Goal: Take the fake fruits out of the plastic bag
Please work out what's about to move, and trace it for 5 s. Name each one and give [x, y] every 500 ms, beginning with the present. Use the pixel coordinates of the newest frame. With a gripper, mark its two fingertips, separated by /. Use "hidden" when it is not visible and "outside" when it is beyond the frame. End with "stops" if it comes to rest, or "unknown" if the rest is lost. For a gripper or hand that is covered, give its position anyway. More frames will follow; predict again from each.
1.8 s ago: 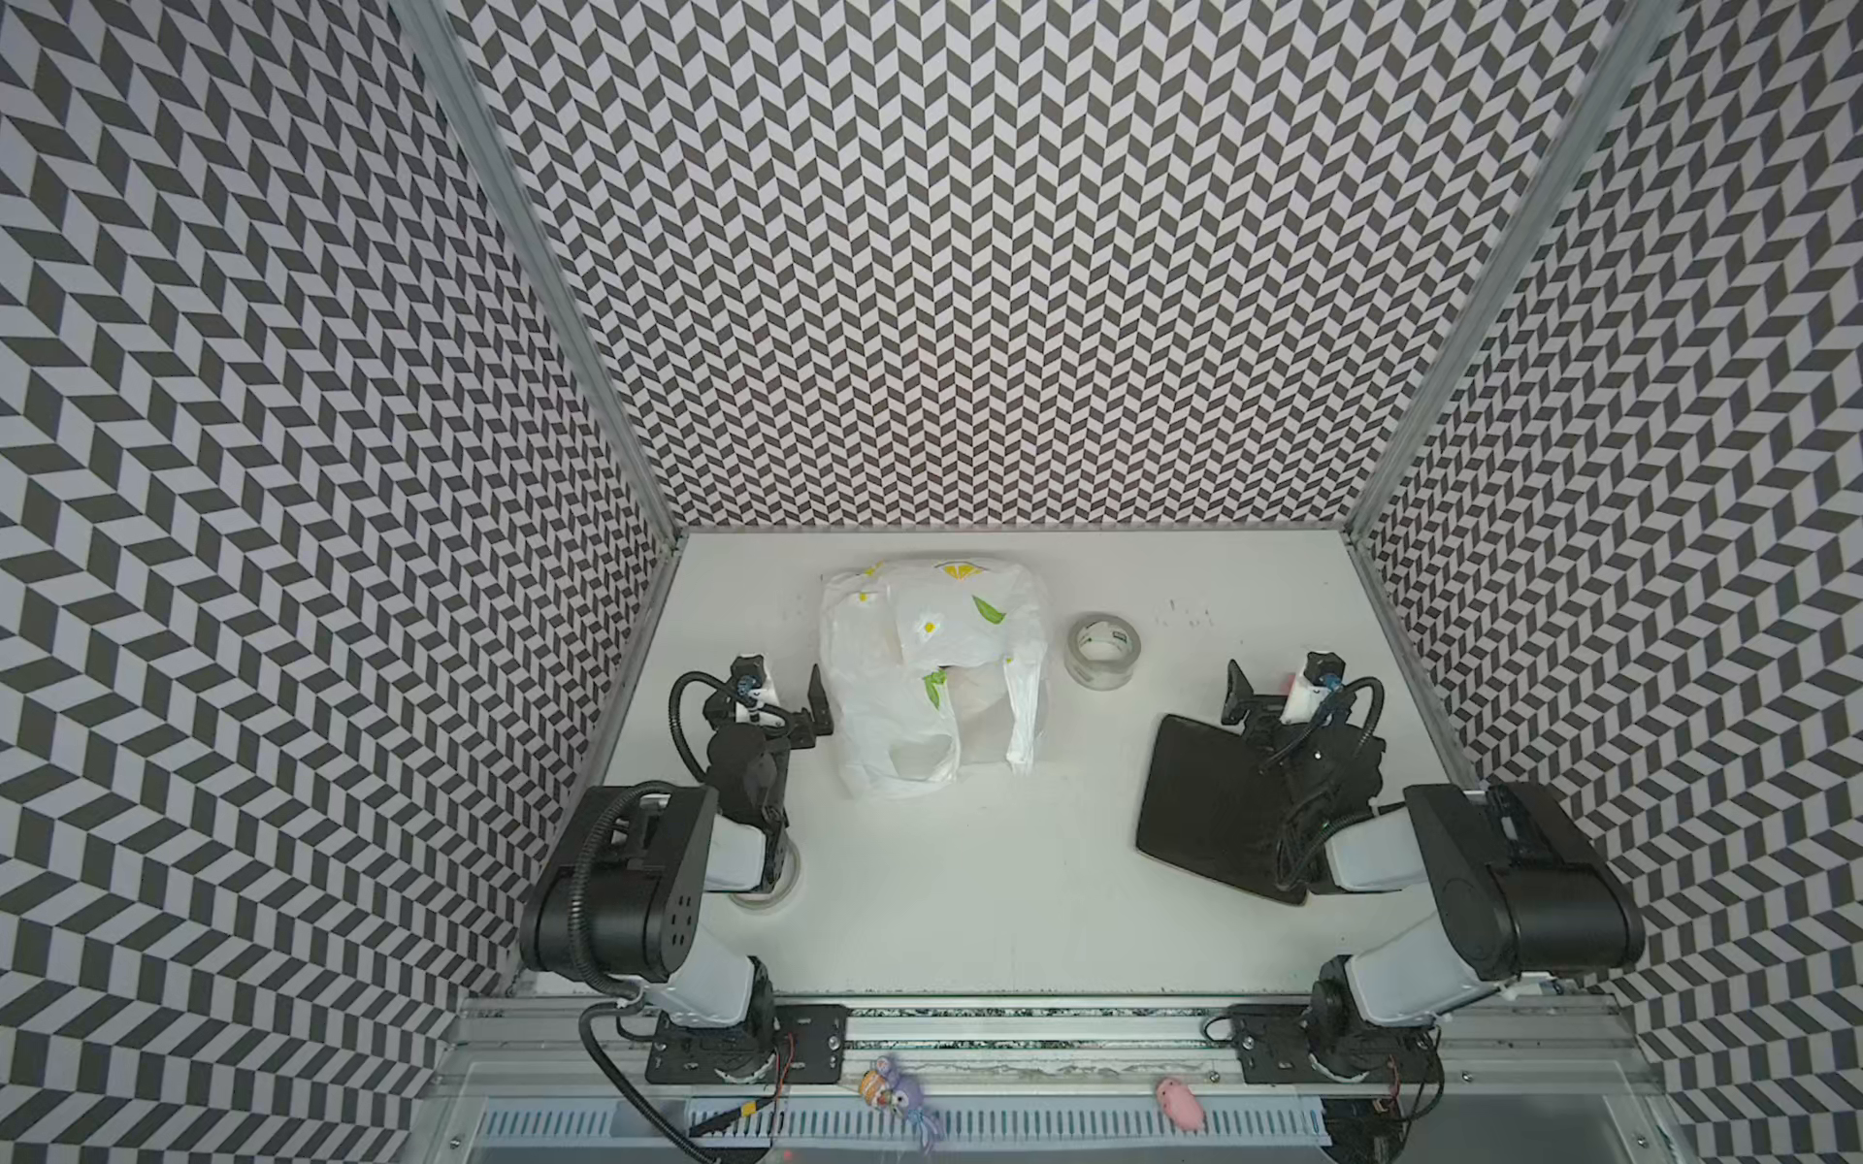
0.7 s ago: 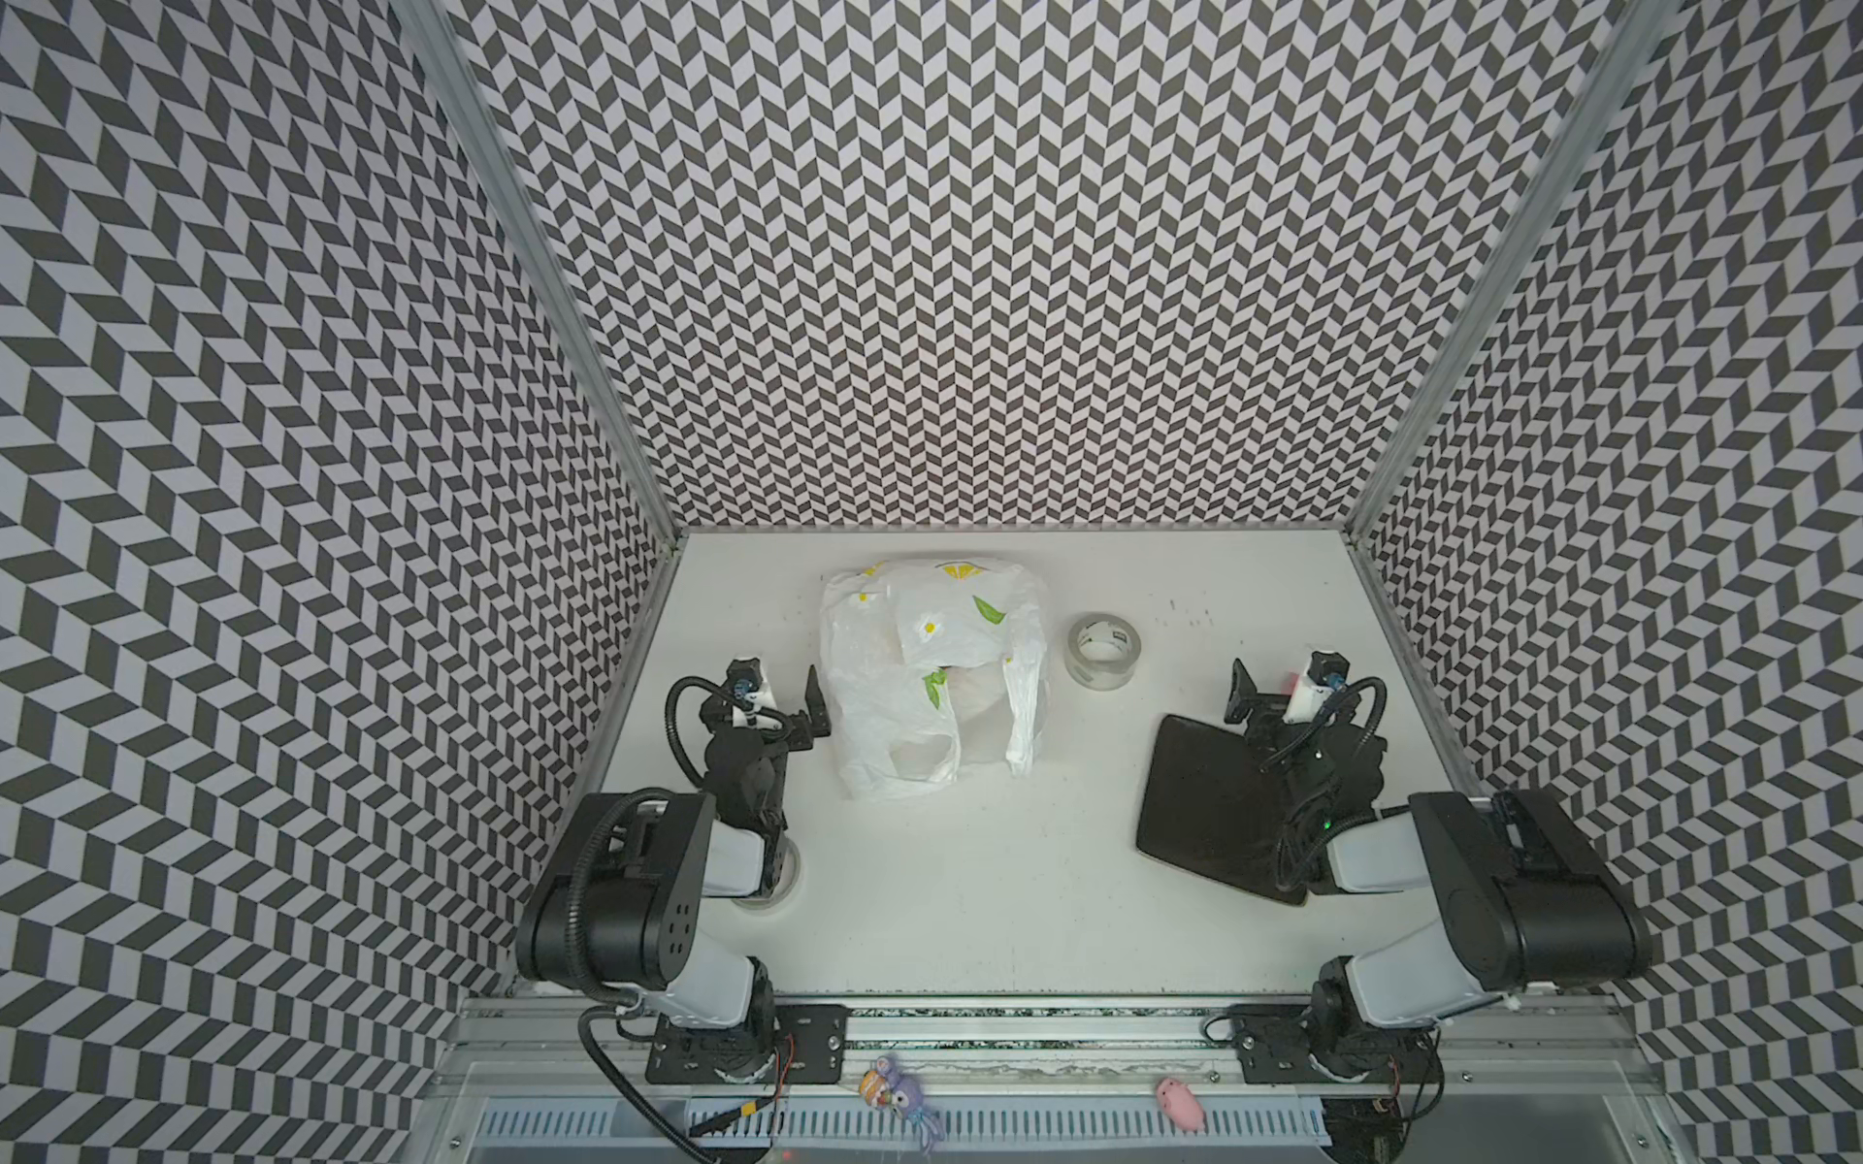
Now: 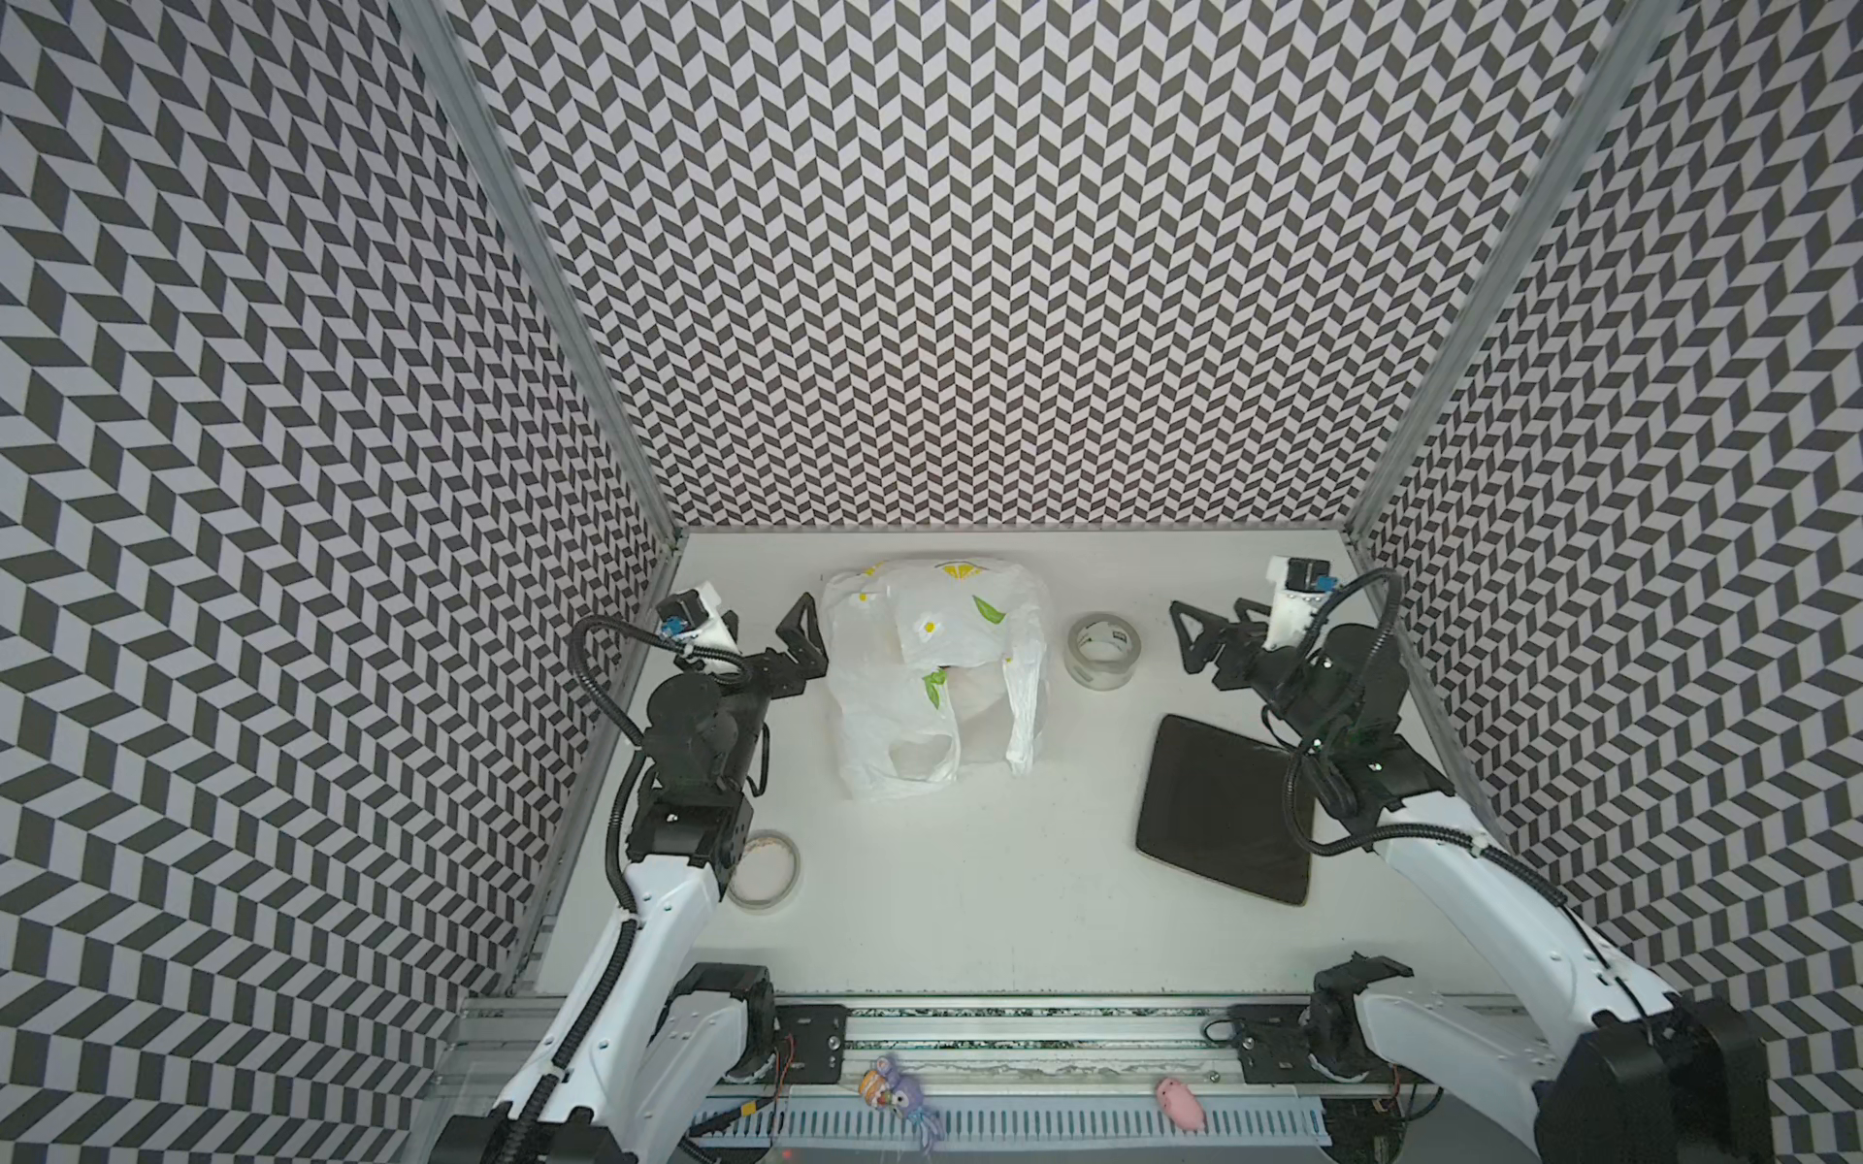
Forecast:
white plastic bag with lemon print: [931, 666] [934, 664] [936, 662] [941, 659] [945, 658] [967, 663] [979, 670] stops
left gripper: [728, 605]/[809, 594] [810, 667]/[876, 663] [893, 729]/[943, 732] [955, 736]/[990, 742] [984, 726]/[1001, 730] [958, 719]/[967, 722] [941, 736]/[948, 740] [947, 747]/[952, 753] [947, 741]/[953, 747] [945, 746]/[951, 752] [944, 768]/[950, 774]
right gripper: [1173, 602]/[1246, 602] [1114, 663]/[1173, 658] [1054, 724]/[1100, 714] [1030, 748]/[1071, 736] [1043, 744]/[1078, 734] [1084, 740]/[1106, 735] [1097, 716]/[1131, 714] [1048, 747]/[1093, 723] [991, 747]/[1022, 720] [963, 719]/[990, 696] [961, 710]/[990, 681]

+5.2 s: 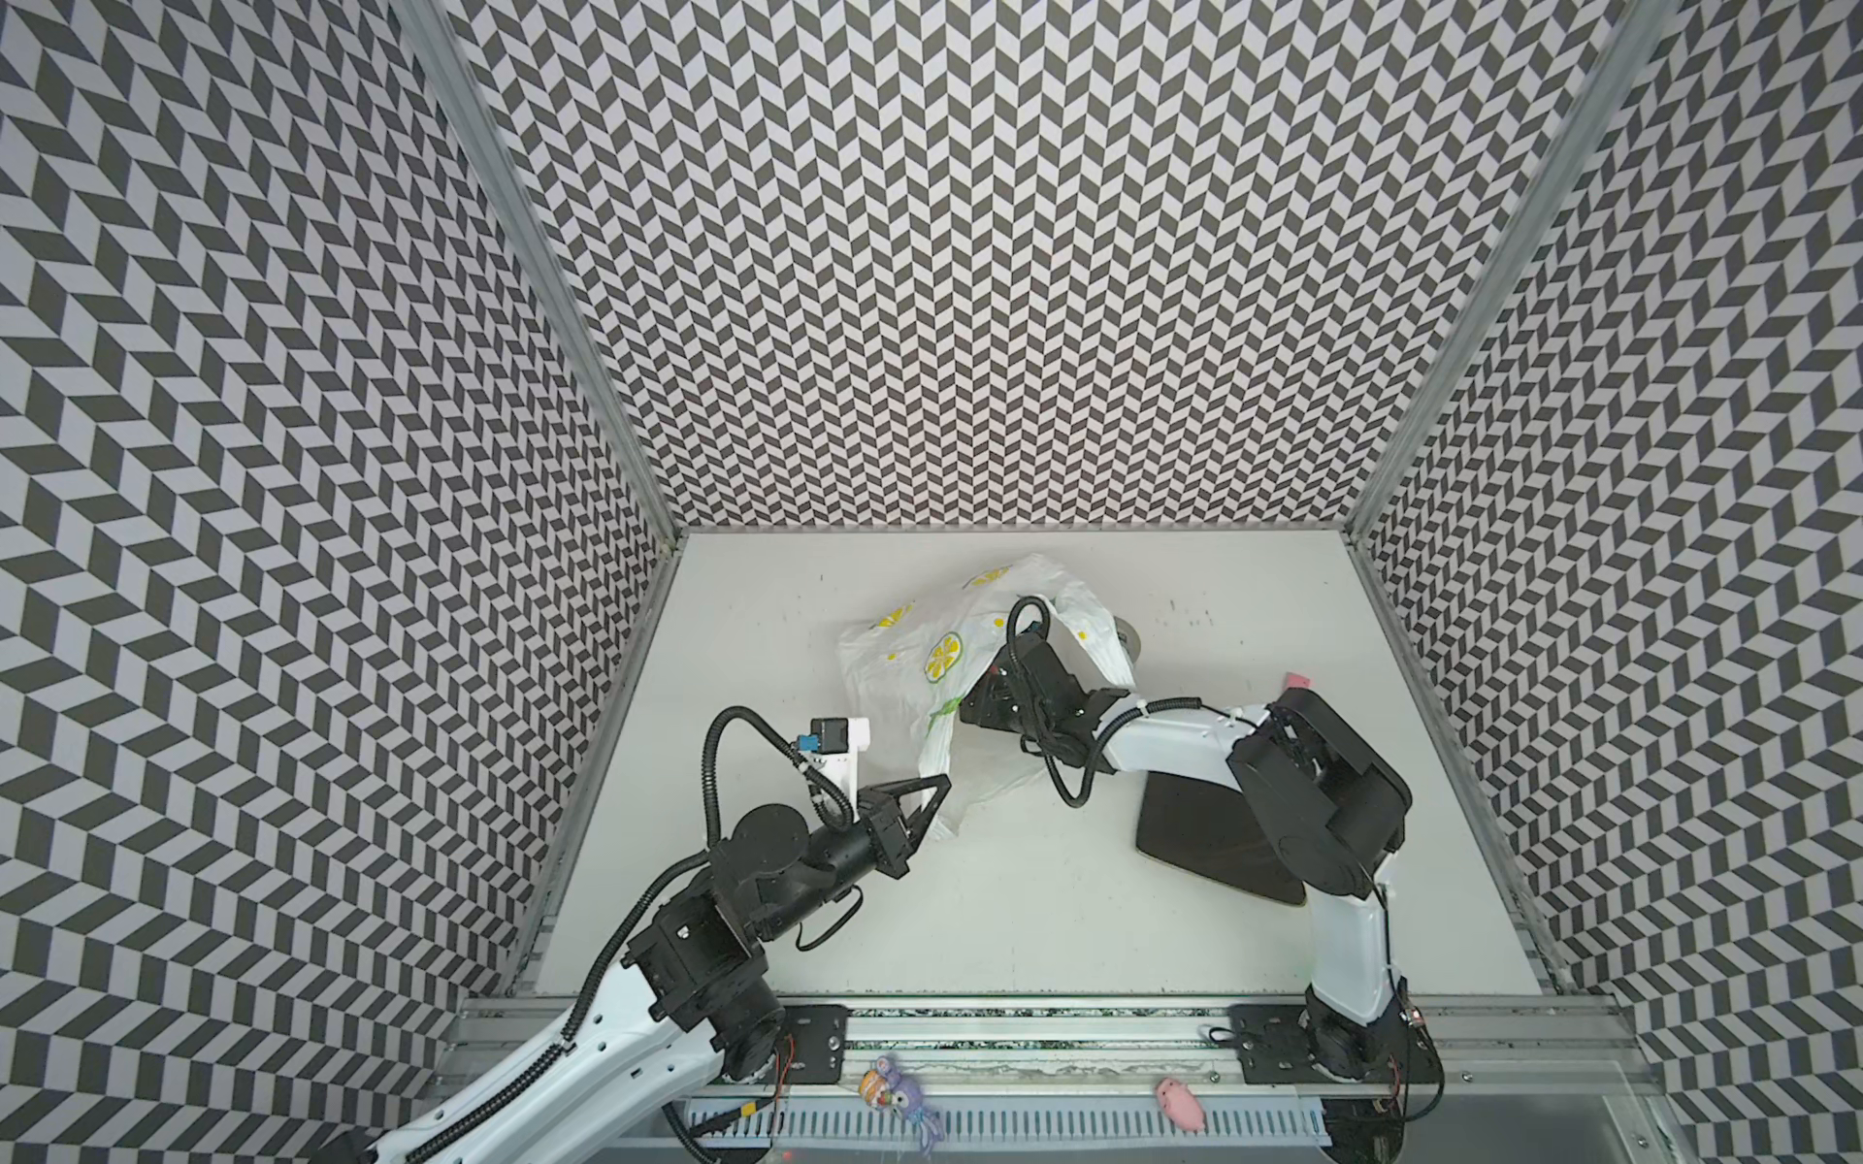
red fake apple: hidden hidden [966, 682] [964, 685] [967, 693] [981, 739] [1042, 814] [1167, 821] [1206, 770] [1185, 754] [1191, 756]
right gripper: [961, 707]/[990, 675] [961, 686]/[993, 657] [951, 684]/[983, 655] [947, 686]/[979, 658] [952, 698]/[981, 672] [967, 748]/[984, 713] [1015, 797]/[1049, 780] [1140, 800]/[1179, 785] [1189, 773]/[1221, 741] [1164, 752]/[1200, 723] [1166, 726]/[1208, 695]

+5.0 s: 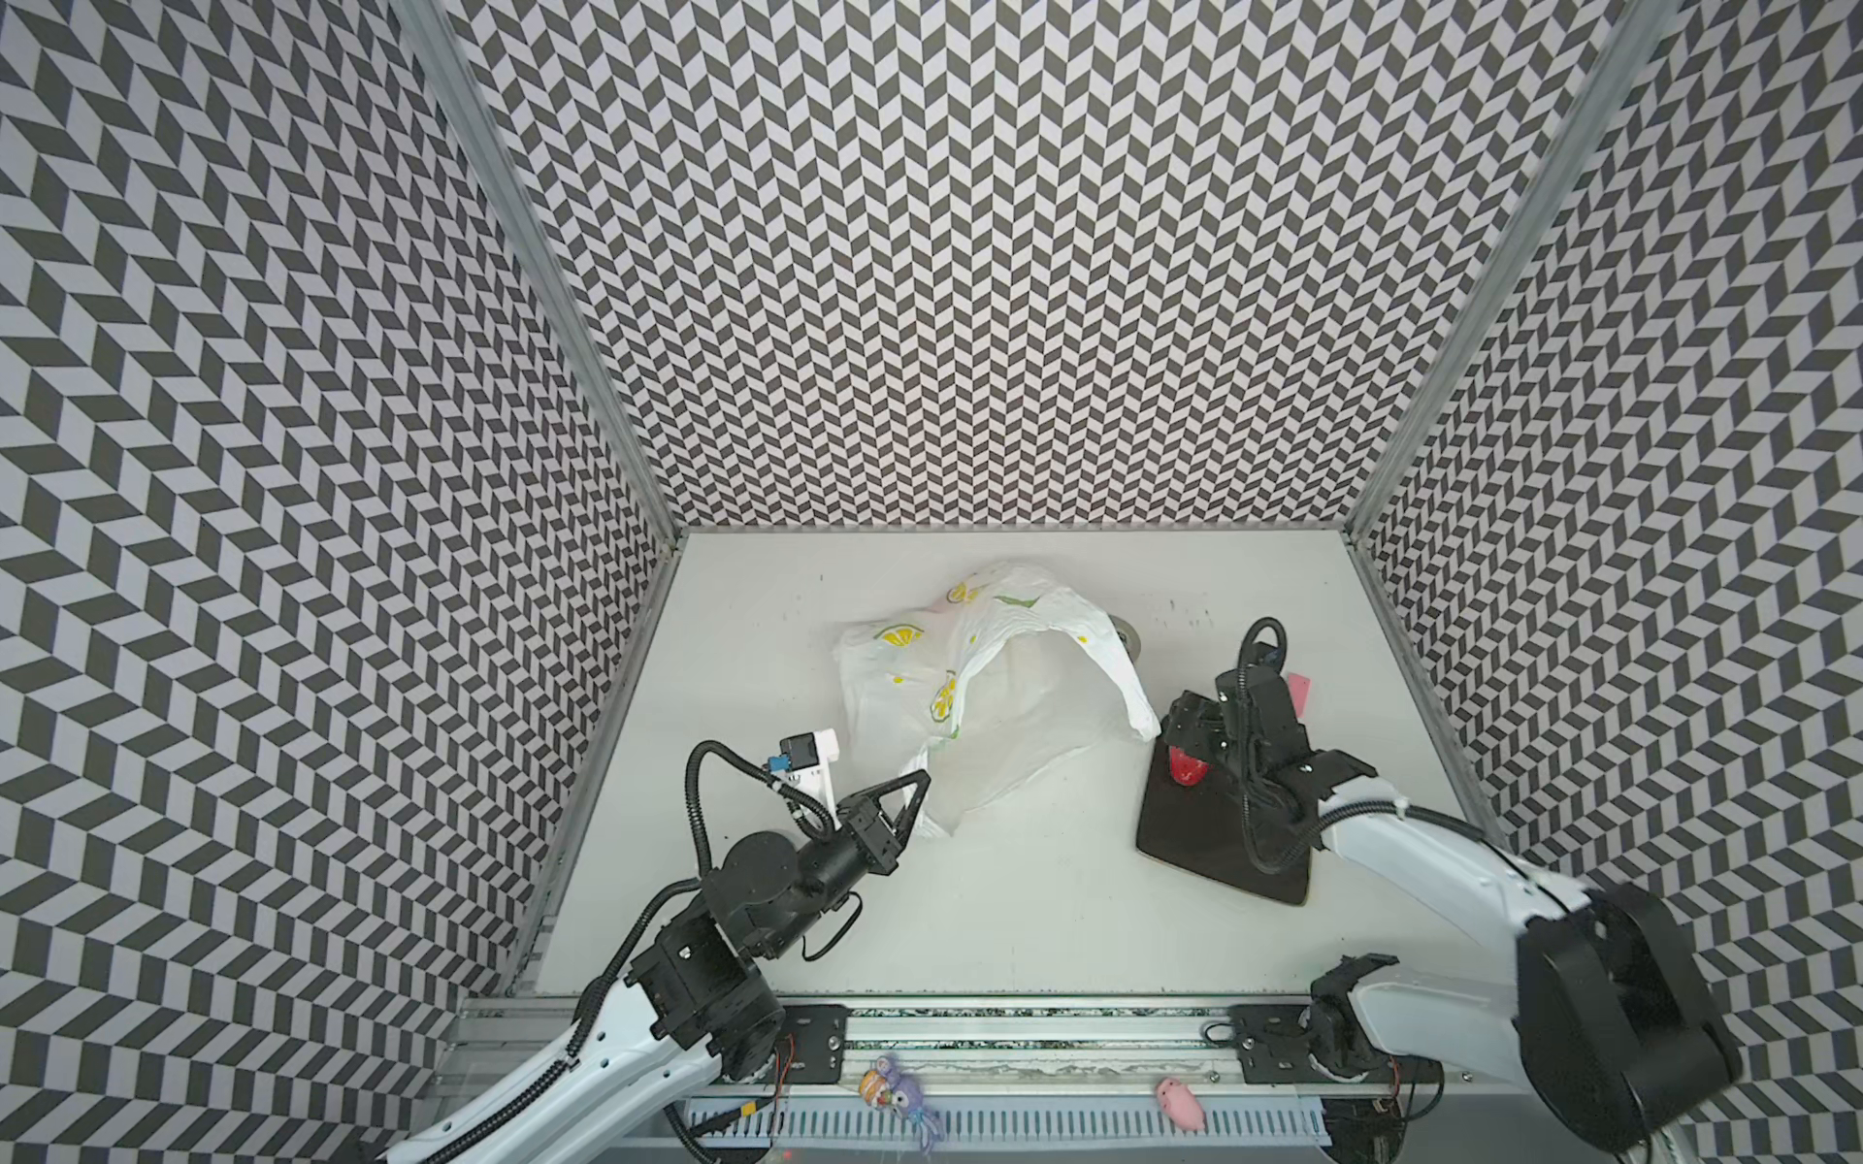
yellow fake pear with green leaves: hidden hidden hidden hidden hidden hidden hidden [934, 698] [953, 736] [1017, 772] [1110, 762]
right gripper: [1161, 733]/[1202, 695] [1126, 708]/[1174, 709] [1000, 753]/[1045, 740] [957, 751]/[995, 728] [943, 731]/[974, 701] [929, 711]/[953, 674] [926, 711]/[948, 679] [923, 713]/[944, 686] [944, 759]/[976, 733] [1011, 800]/[1049, 777] [1103, 793]/[1143, 773]

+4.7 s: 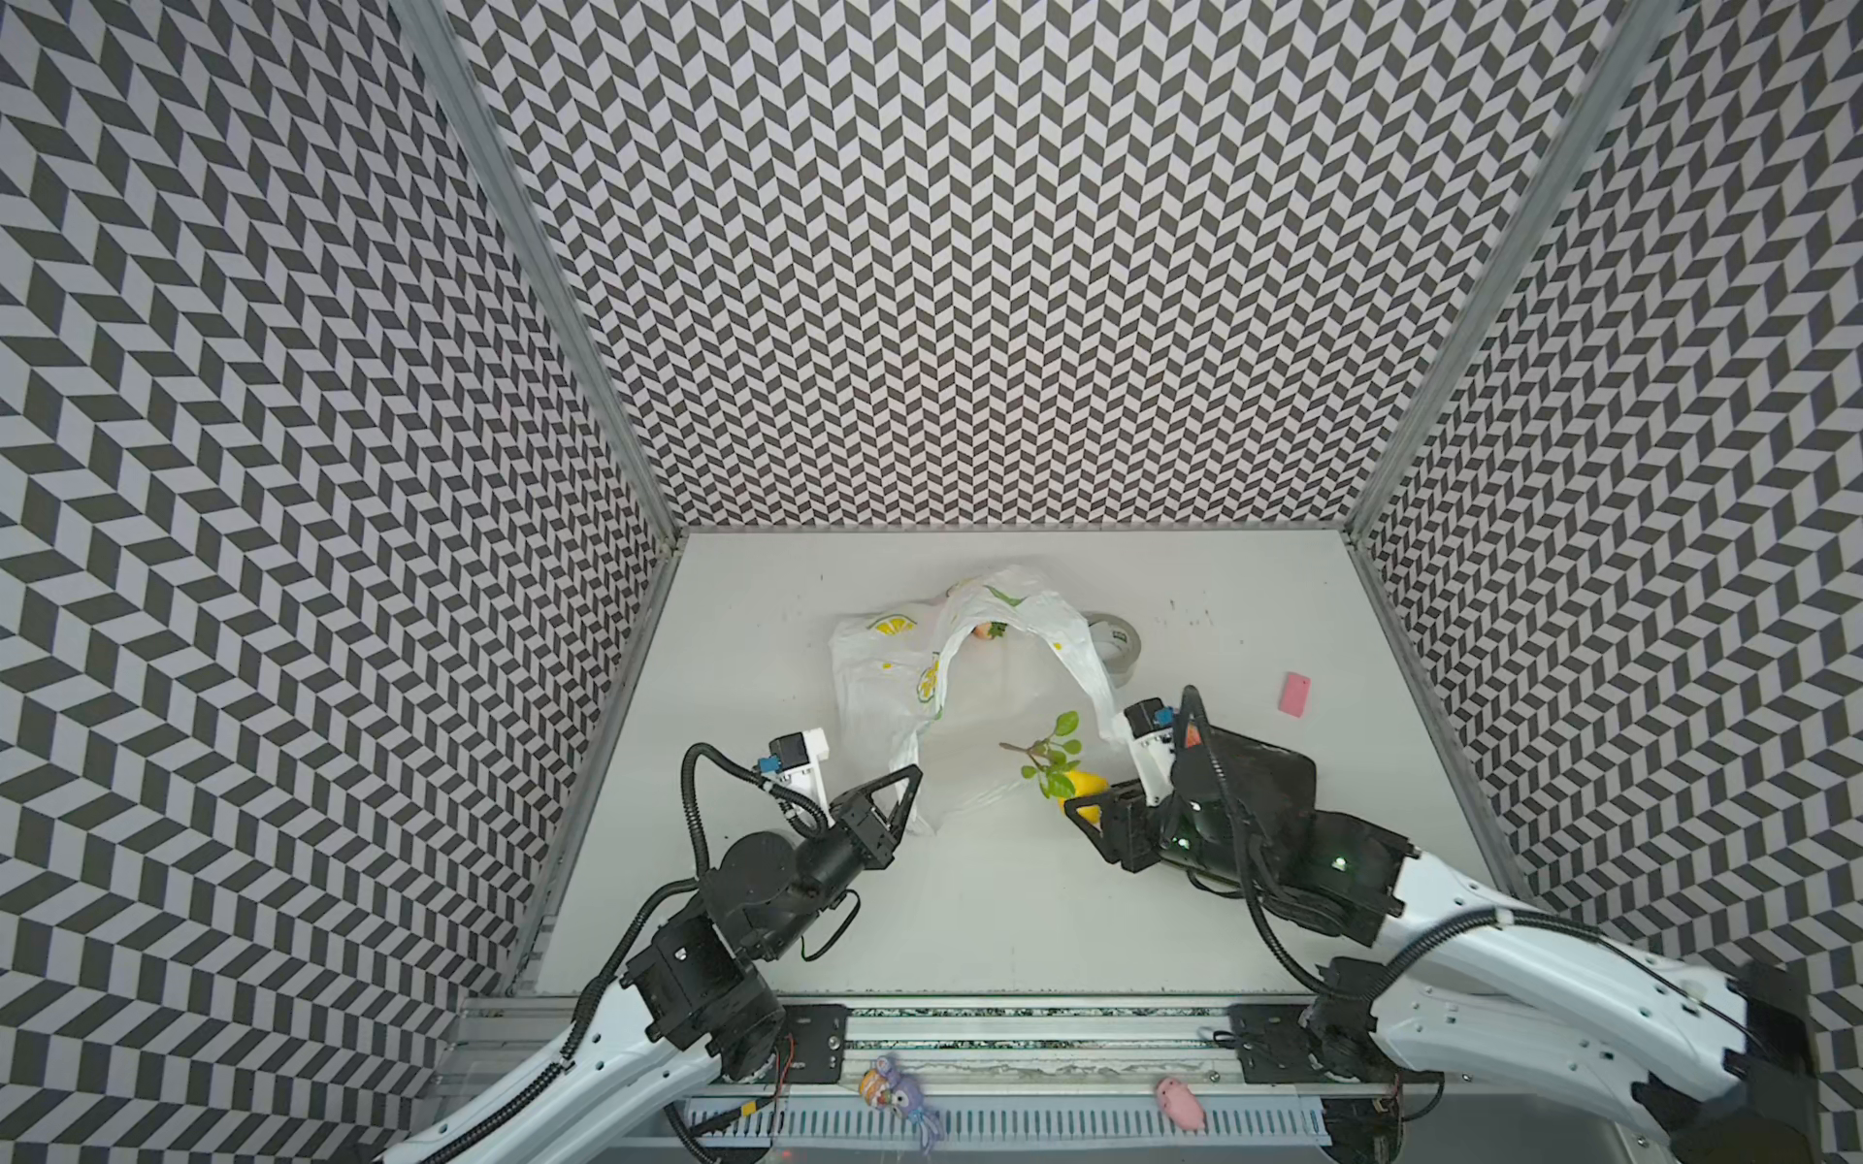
yellow fake pear with green leaves: [1068, 774] [1147, 752] [1225, 729] [1250, 735] [1239, 744] stops
right gripper: [1065, 806]/[1106, 783] [1135, 782]/[1176, 764] [1205, 759]/[1246, 745] [1226, 760]/[1267, 743] [1220, 763]/[1260, 743] [1240, 747]/[1263, 715] [1149, 759]/[1176, 730] [1026, 779]/[1065, 760] [969, 762]/[1008, 743] [951, 728]/[984, 705] [950, 722]/[977, 692]

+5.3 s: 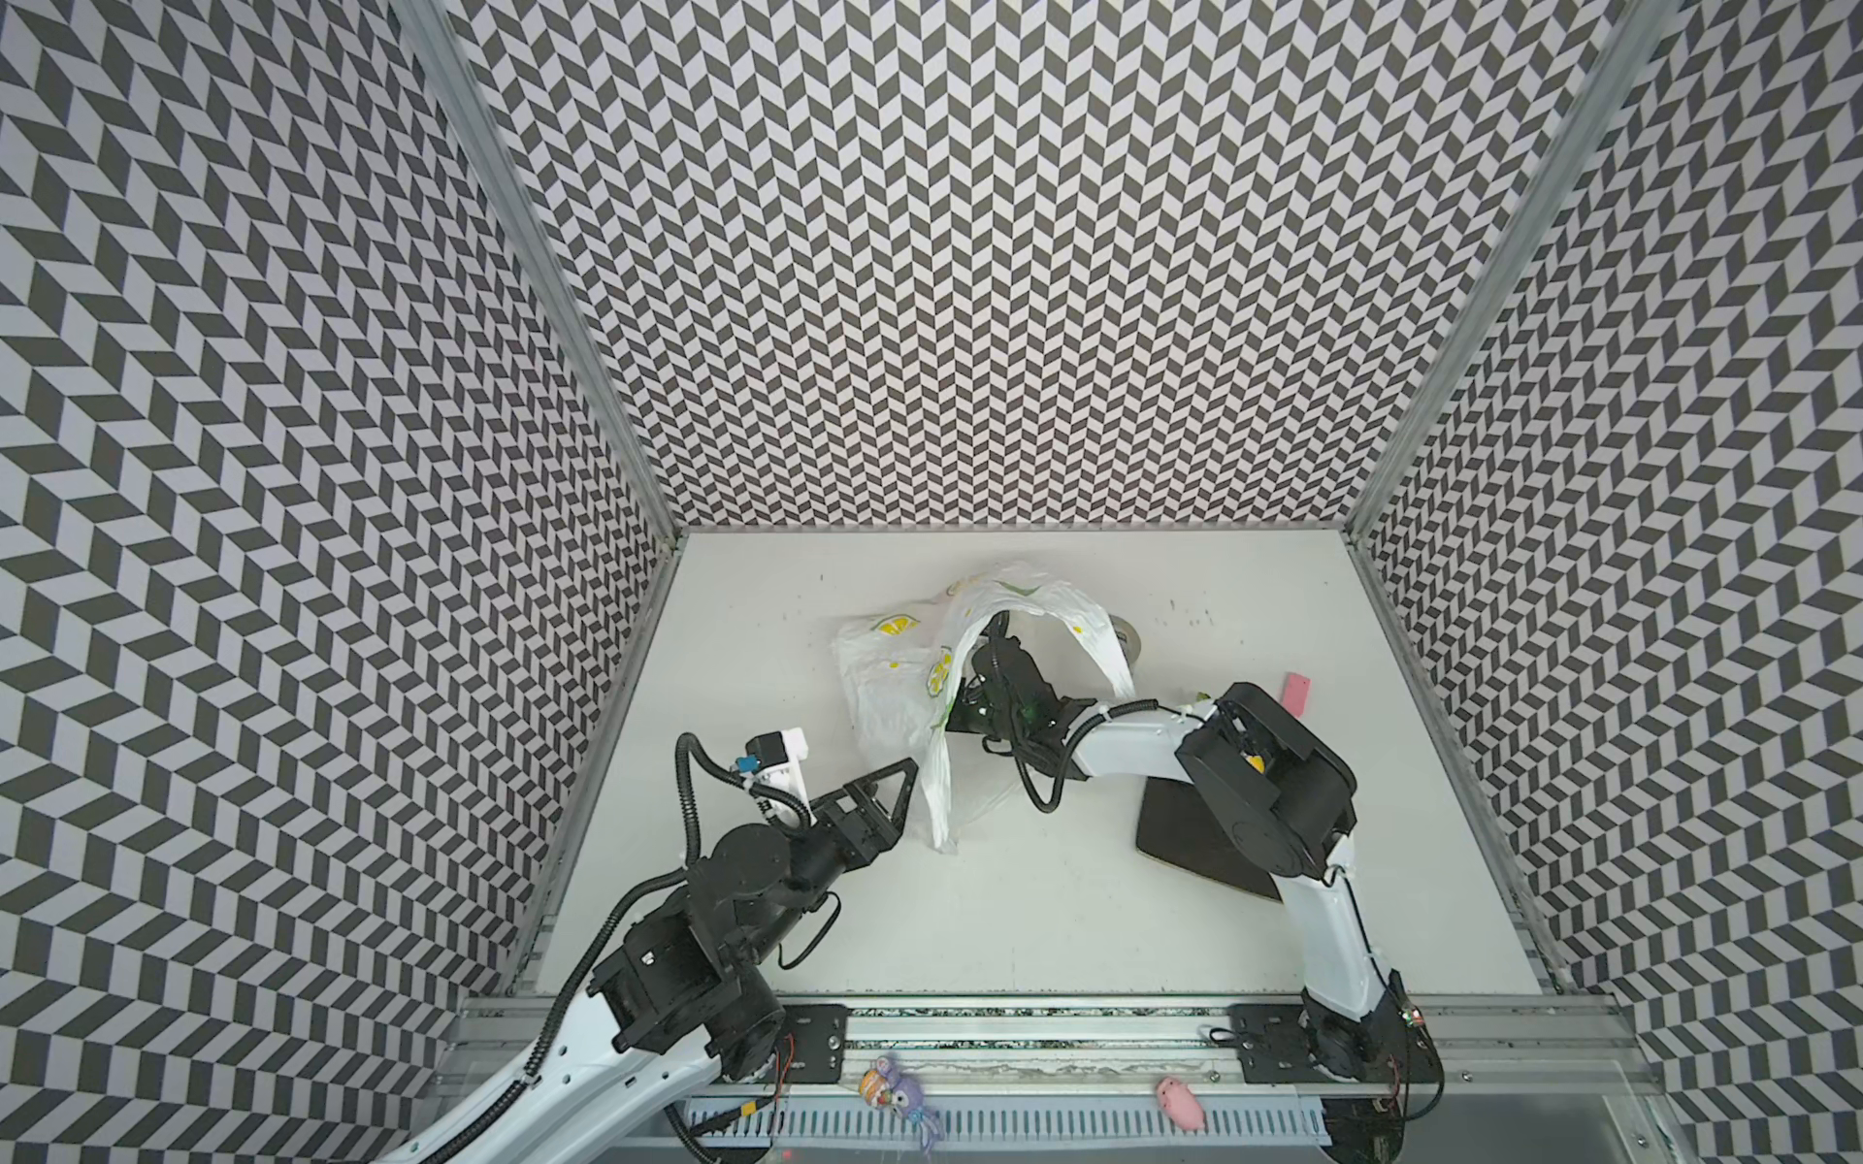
white plastic bag with lemon print: [975, 690] [975, 690] [975, 690] [990, 690] [1013, 690] [998, 707] [996, 707] [992, 705] [988, 702] stops
left gripper: [905, 760]/[917, 765] [847, 666]/[879, 658] [838, 626]/[870, 658] [856, 634]/[870, 652] [899, 617]/[905, 637] [876, 658]/[885, 678] [857, 633]/[885, 634] [926, 708]/[958, 708] [1029, 818]/[1061, 824] [1051, 840]/[1076, 846] [1037, 829]/[1049, 835]
right gripper: [949, 719]/[972, 684] [949, 727]/[969, 690] [946, 730]/[964, 690] [981, 730]/[996, 693] [1025, 719]/[1042, 684] [1016, 722]/[1033, 687] [1016, 717]/[1033, 682] [1016, 717]/[1033, 682] [1016, 718]/[1033, 683] stops

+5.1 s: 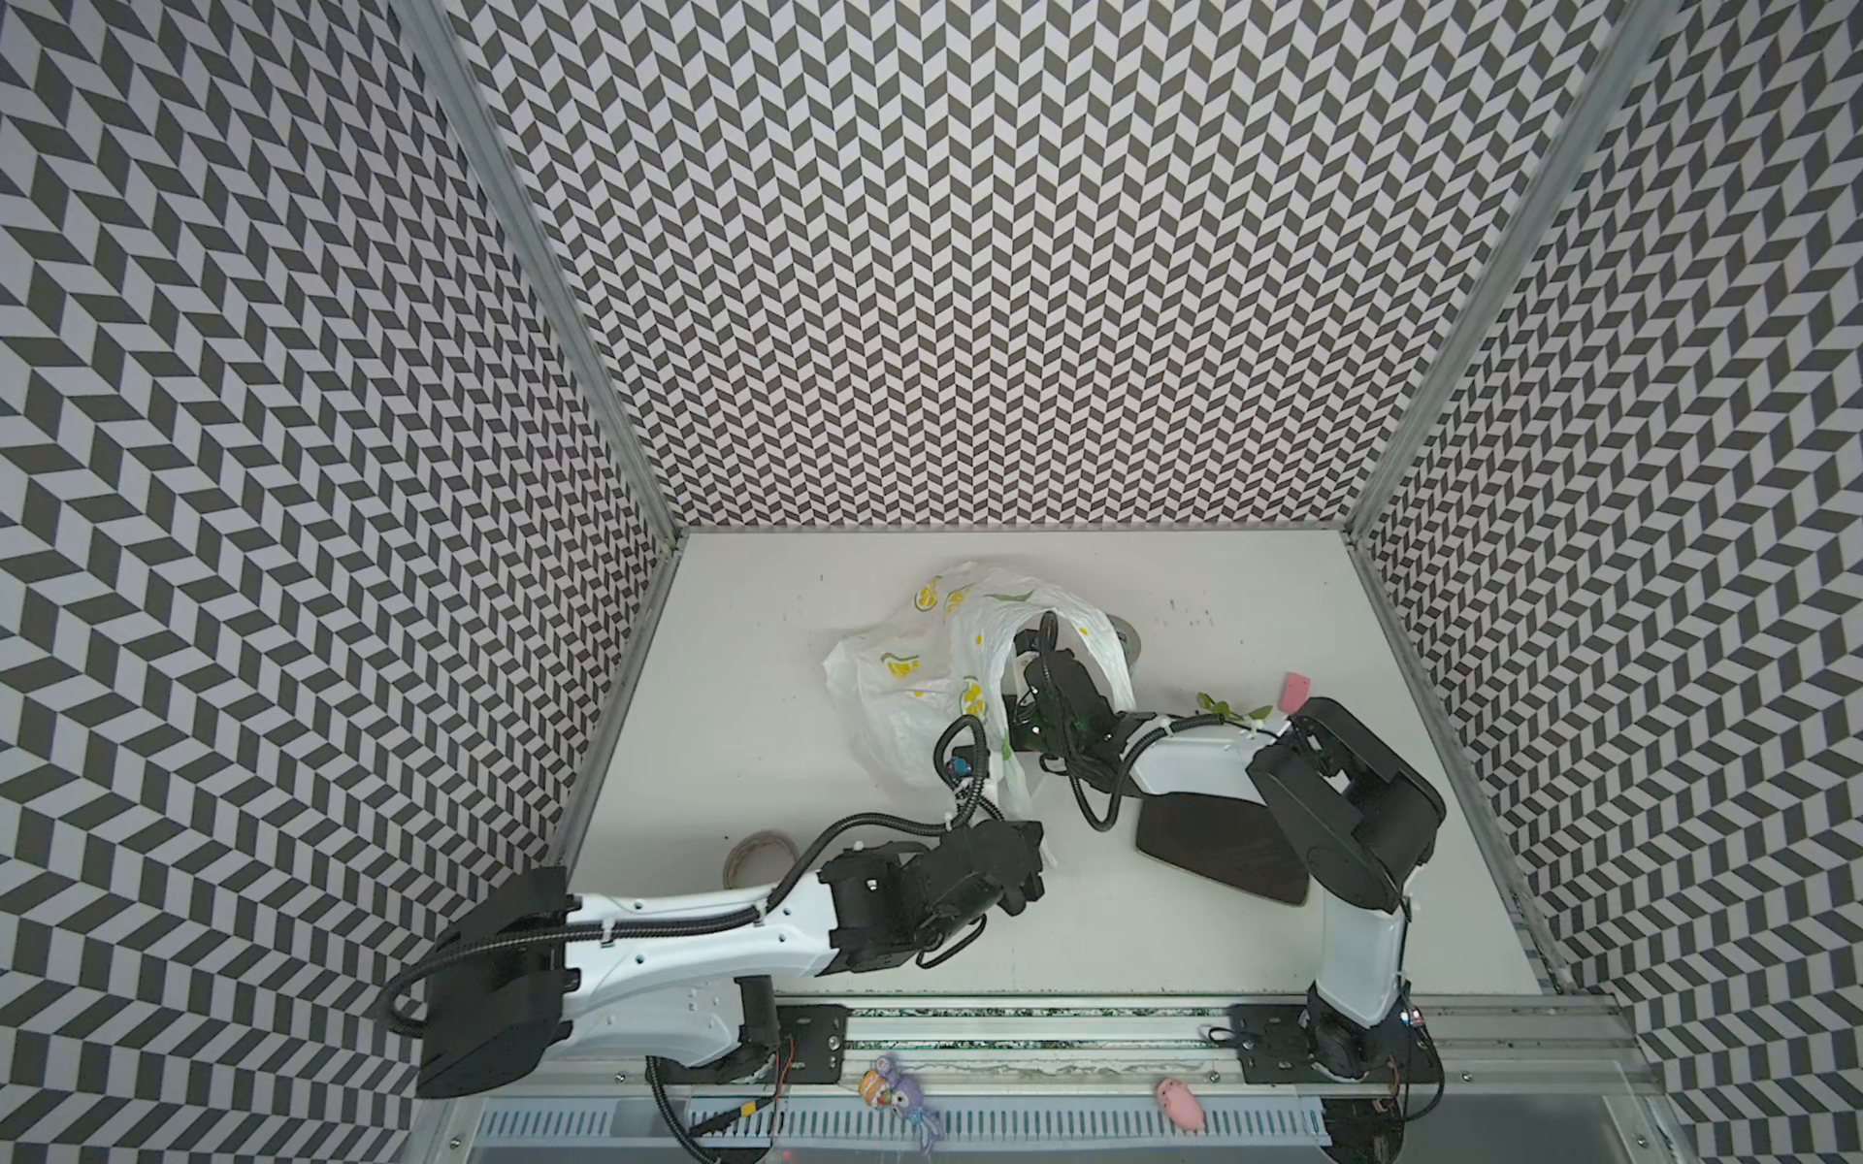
white plastic bag with lemon print: [975, 695] [958, 695] [940, 695] stops
small orange-red fake fruit: hidden hidden hidden hidden [999, 745] [1063, 816] [1180, 801] [1182, 815] stops
left gripper: [1033, 826]/[1042, 832] [973, 835]/[981, 841] [956, 844]/[965, 850] [951, 842]/[959, 847] [952, 833]/[961, 839] [958, 824]/[967, 829] [957, 823]/[966, 829] [954, 821]/[963, 827] stops
right gripper: [1007, 730]/[1019, 693] [983, 733]/[1000, 693] [962, 727]/[977, 693] [955, 726]/[971, 700] [977, 762]/[999, 739] [1041, 811]/[1072, 794] [1164, 798]/[1194, 786] [1164, 801]/[1197, 787] [1156, 751]/[1196, 736] [1069, 751]/[1102, 730] [983, 751]/[1008, 725]

